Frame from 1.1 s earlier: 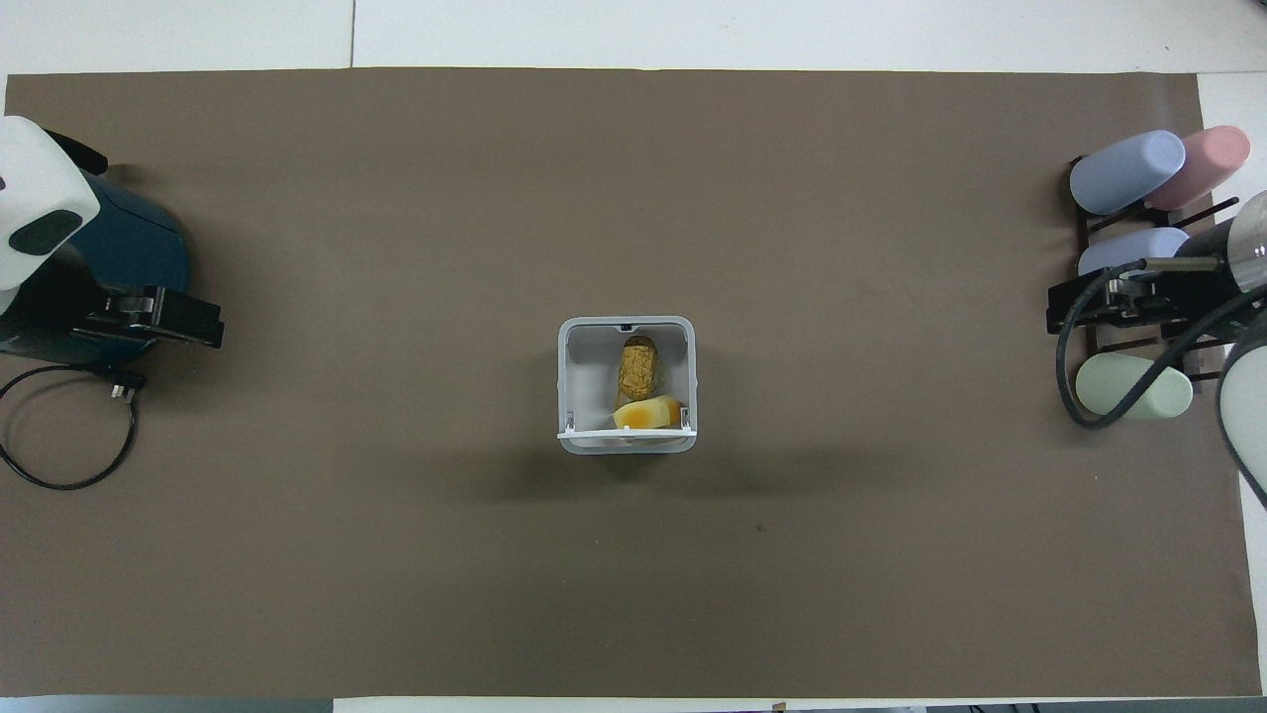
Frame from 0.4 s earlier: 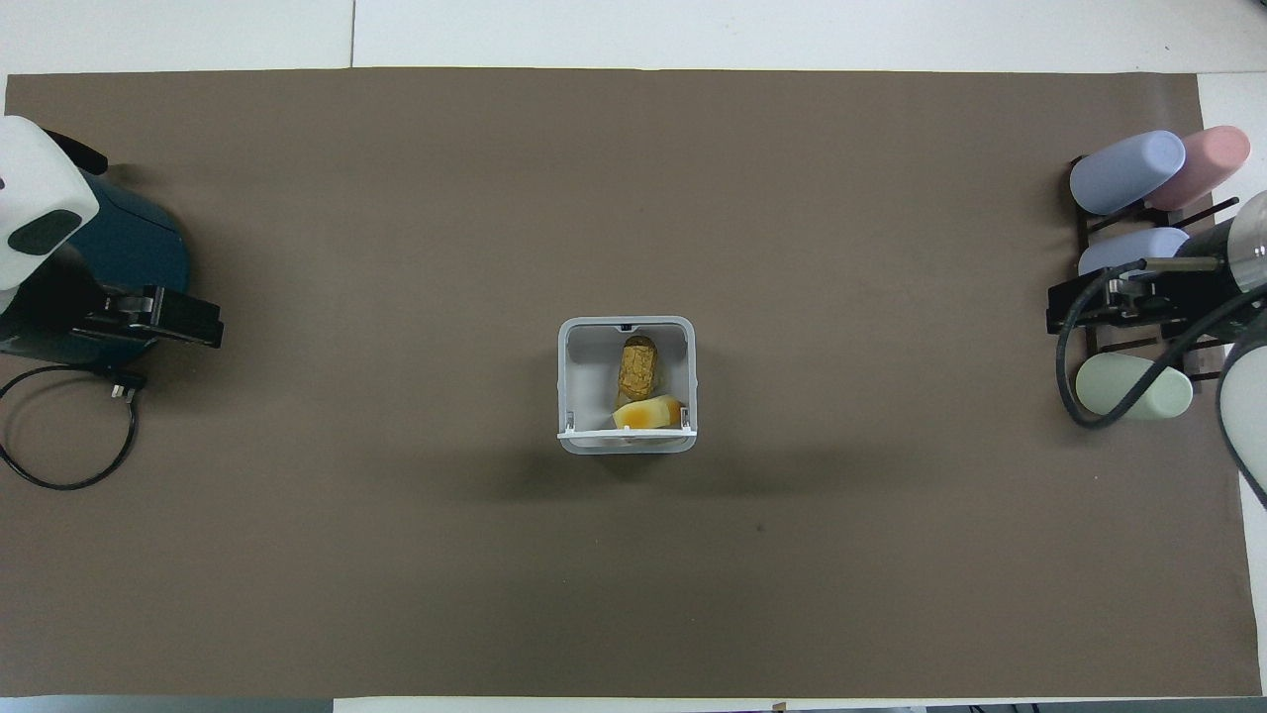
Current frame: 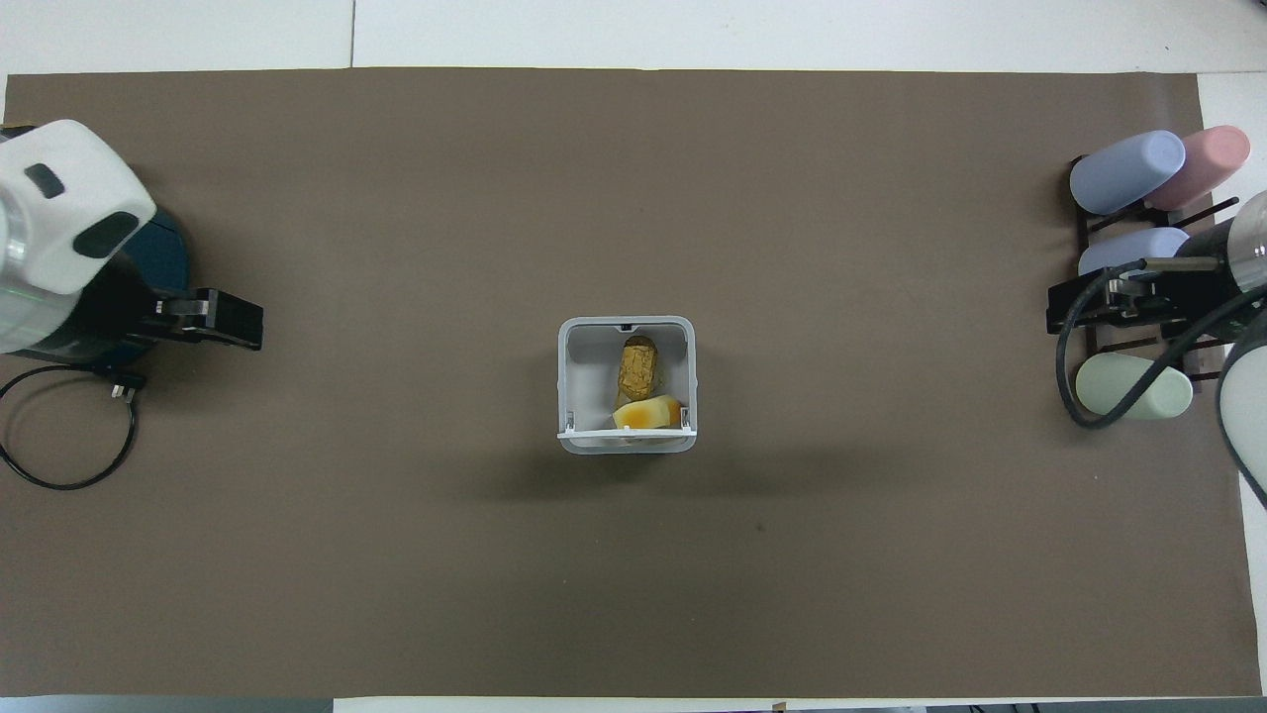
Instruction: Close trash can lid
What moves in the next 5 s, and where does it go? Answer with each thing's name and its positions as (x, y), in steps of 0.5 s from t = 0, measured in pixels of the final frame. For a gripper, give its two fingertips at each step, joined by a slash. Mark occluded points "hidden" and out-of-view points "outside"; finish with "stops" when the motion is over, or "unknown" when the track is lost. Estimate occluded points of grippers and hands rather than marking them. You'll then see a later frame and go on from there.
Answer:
white trash can lid: (626, 436) (626, 436) (626, 436) (627, 426) (628, 403) (628, 387) stops
robot's left gripper: (244, 333)/(139, 330) (492, 429)/(479, 429) (621, 493)/(621, 493) (618, 431)/(617, 431) (604, 371)/(603, 371) (617, 349)/(616, 349) (619, 341)/(619, 341) (620, 340)/(620, 341) (621, 340)/(620, 340) (568, 317)/(568, 317) (362, 275)/(317, 282)

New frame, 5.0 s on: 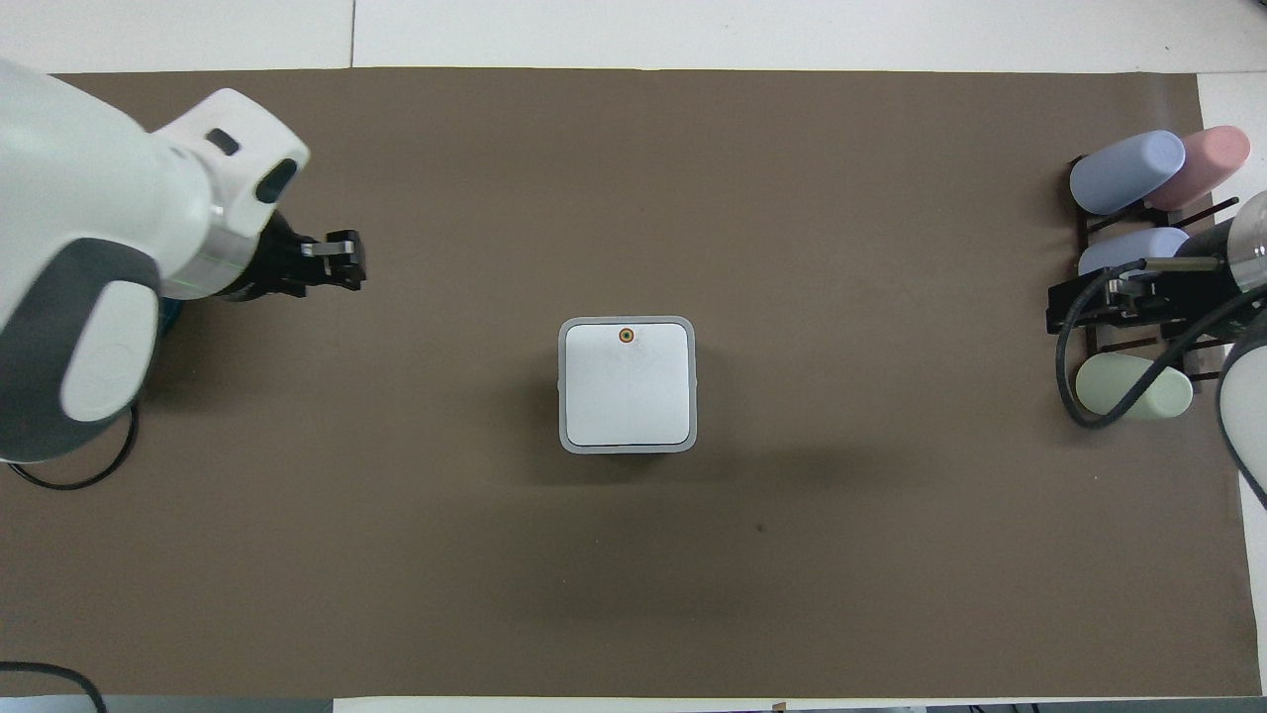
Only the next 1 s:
robot's left gripper: (362, 275)/(317, 282) (198, 306)/(91, 313) (167, 341)/(54, 346)

